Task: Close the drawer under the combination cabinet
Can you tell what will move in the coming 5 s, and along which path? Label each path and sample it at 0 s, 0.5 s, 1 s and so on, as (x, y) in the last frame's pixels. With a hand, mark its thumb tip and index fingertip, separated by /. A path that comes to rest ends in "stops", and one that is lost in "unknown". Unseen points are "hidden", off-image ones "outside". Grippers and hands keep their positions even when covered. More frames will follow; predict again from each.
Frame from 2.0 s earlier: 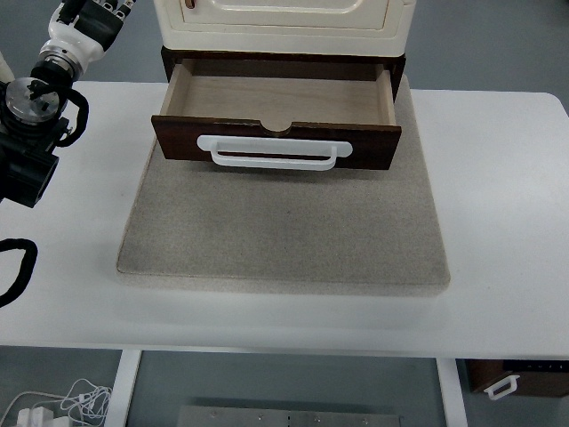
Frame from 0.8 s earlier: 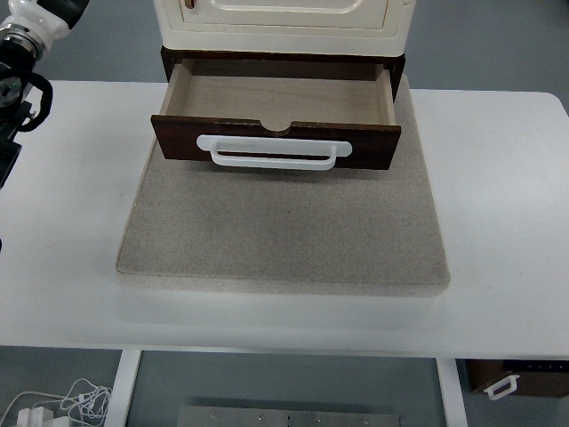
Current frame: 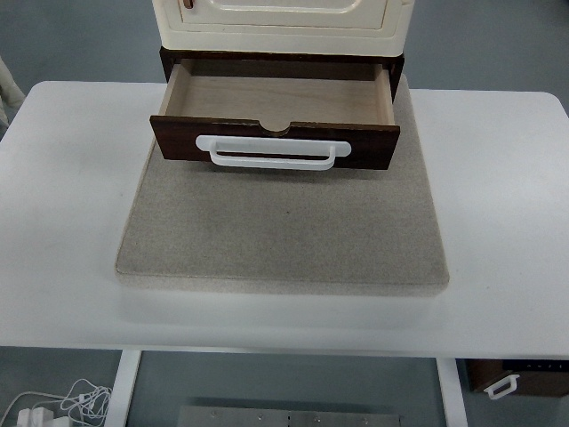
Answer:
dark wooden drawer with white handle: (276, 117) (276, 117) (276, 117) (276, 117) (276, 117) (276, 117) (276, 117) (276, 117) (276, 116) (278, 107) (280, 99)
black and white robot hand: outside outside outside outside (357, 178)/(447, 62) (300, 281)/(382, 210) (264, 304)/(333, 249) (252, 274)/(308, 222) (250, 255)/(301, 204) (257, 226)/(302, 174) (257, 202)/(296, 150)

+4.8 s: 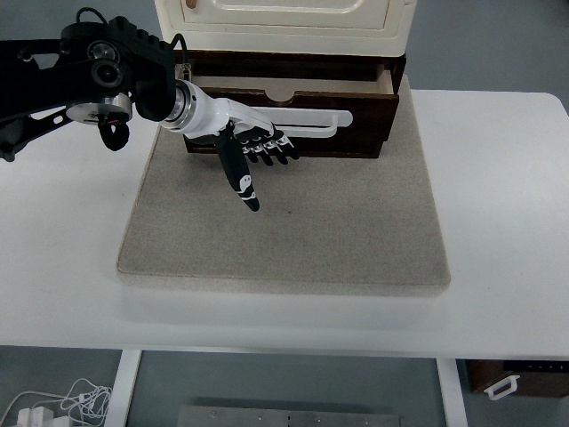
dark wooden drawer with white handle: (280, 102) (280, 96) (281, 93) stops
black and white robot hand: (257, 210)/(298, 158) (258, 193)/(294, 140) (261, 178)/(293, 127) (267, 167)/(299, 117) (283, 172)/(328, 123) outside outside outside outside outside outside

